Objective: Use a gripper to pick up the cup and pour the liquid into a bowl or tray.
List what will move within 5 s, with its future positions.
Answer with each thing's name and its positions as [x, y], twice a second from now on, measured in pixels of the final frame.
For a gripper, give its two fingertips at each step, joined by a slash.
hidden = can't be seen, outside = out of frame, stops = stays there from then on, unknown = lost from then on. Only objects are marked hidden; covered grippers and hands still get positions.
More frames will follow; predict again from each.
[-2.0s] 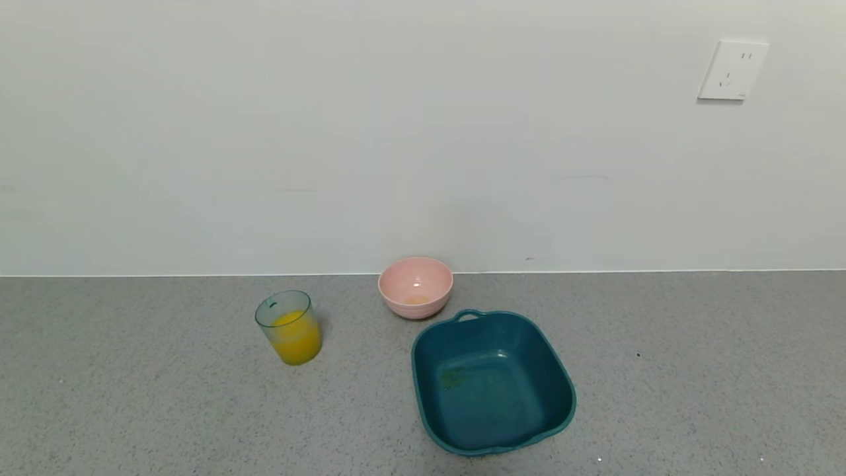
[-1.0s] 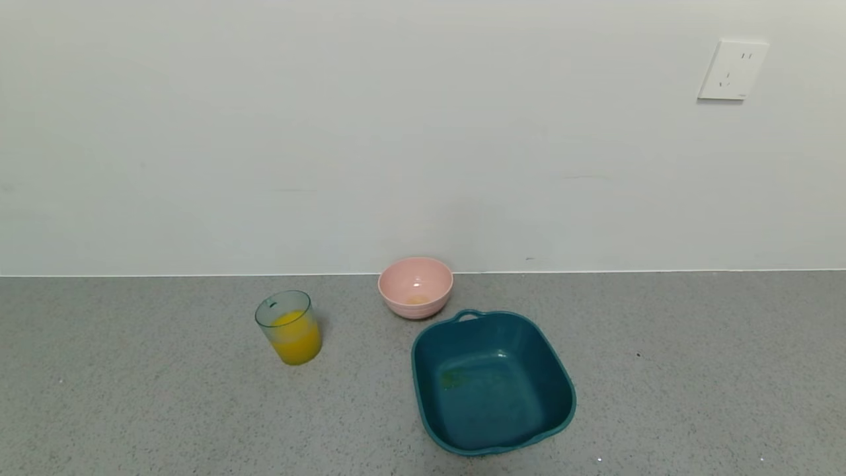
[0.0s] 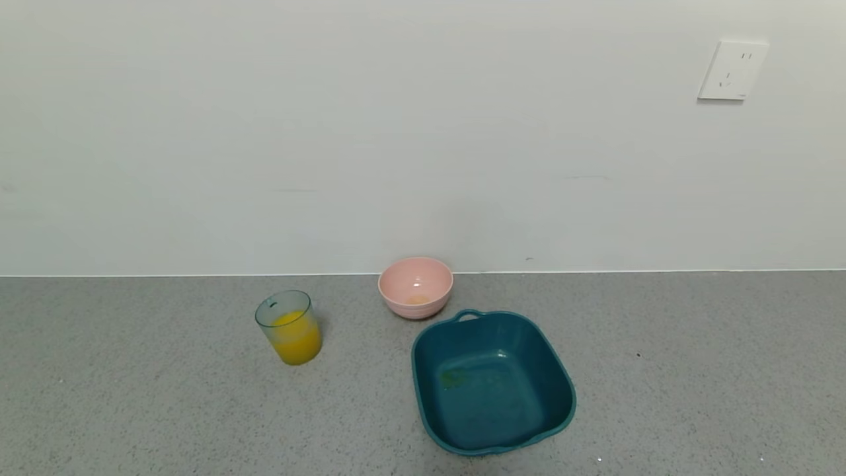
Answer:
robot's left gripper: outside [28, 464]/outside [129, 390]/[212, 399] [190, 371]/[259, 377] [229, 350]/[289, 354] [248, 348]/[304, 351] [259, 335]/[311, 338] [266, 321]/[316, 324] stops

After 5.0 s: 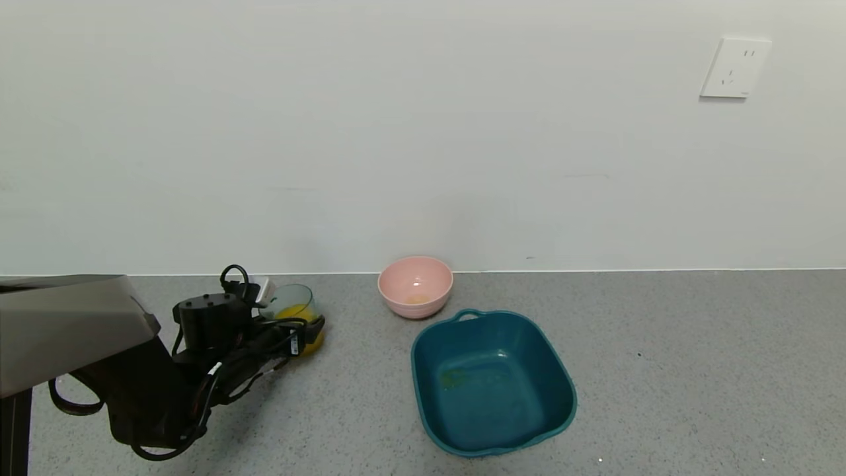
translucent blue cup: [293, 321] [291, 321] [290, 321] [304, 317] [305, 308] [326, 287] [352, 272] [383, 272] [408, 284] [413, 295] [416, 302]
robot's left gripper: [268, 316]/[318, 319] [274, 317]/[312, 320] [274, 317]/[313, 320] [288, 310]/[328, 317] [283, 299]/[329, 311] [295, 279]/[343, 296] [322, 262]/[370, 283] [351, 255]/[394, 281] [384, 271]/[419, 302] [388, 277]/[417, 312] [392, 274]/[416, 312]

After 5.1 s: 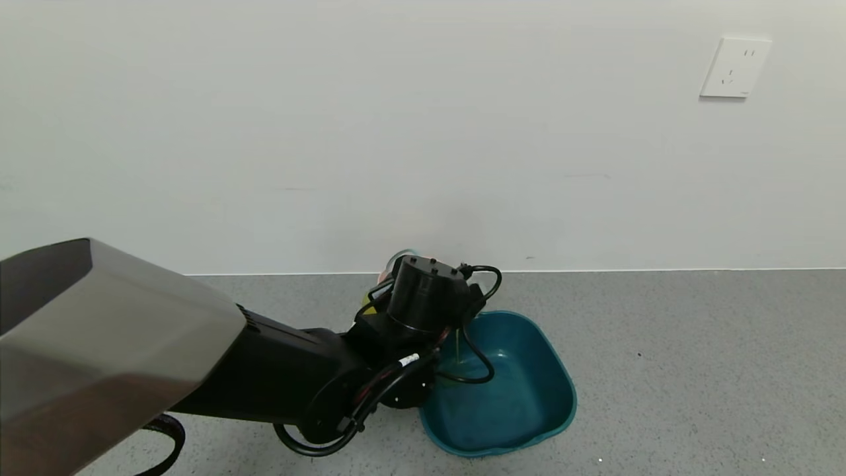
translucent blue cup: [416, 303] [421, 310] [415, 319] [415, 318] [419, 308] [415, 301] [412, 293] [414, 297] [410, 294] [408, 283] [404, 275]
robot's left gripper: [394, 275]/[416, 313] [405, 286]/[422, 327] [400, 293]/[410, 335] [405, 290]/[407, 334] [415, 278]/[410, 323] [421, 268]/[408, 313] [420, 261]/[402, 307] [423, 267]/[403, 313] [421, 265]/[402, 311] [414, 251]/[404, 300] [400, 248]/[408, 297]

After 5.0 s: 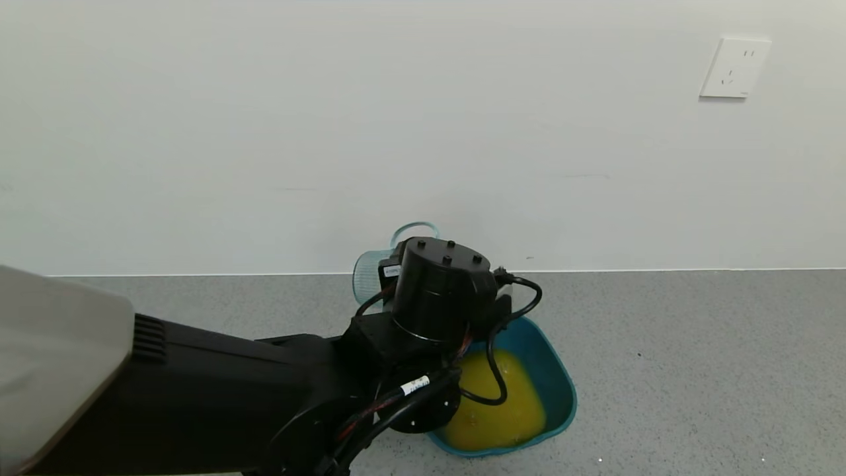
translucent blue cup: [404, 275] [381, 265] [357, 254] [327, 254] [292, 262] [294, 262] [315, 280] [326, 298] [329, 306] stops
robot's left gripper: [400, 248]/[408, 297] [372, 254]/[401, 298] [333, 243]/[382, 269] [282, 239]/[335, 248] [262, 259]/[311, 261] [270, 260]/[316, 262] [297, 282]/[337, 284] [306, 295]/[345, 297] [309, 302]/[347, 305] stops

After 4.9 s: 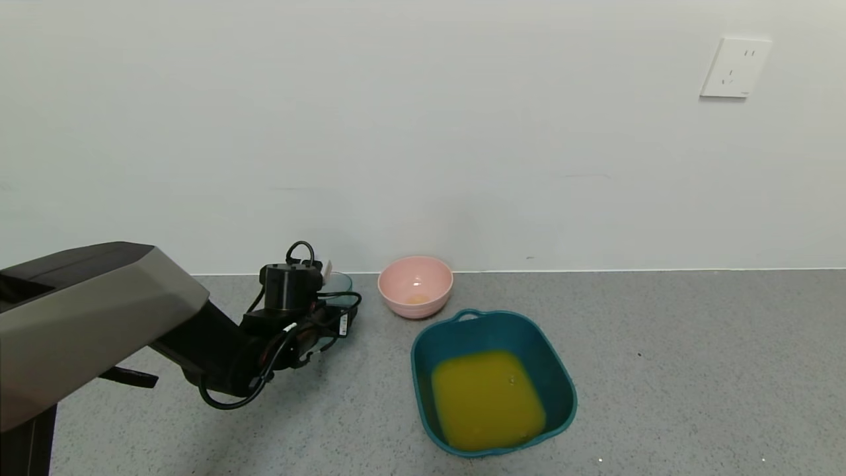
robot's left gripper: [309, 303]/[348, 306] [308, 304]/[351, 308] [306, 304]/[353, 308] [301, 303]/[352, 308] [284, 305]/[339, 309] [247, 309]/[313, 315] [182, 340]/[263, 347] [83, 393]/[184, 404] [40, 441]/[136, 465] outside outside

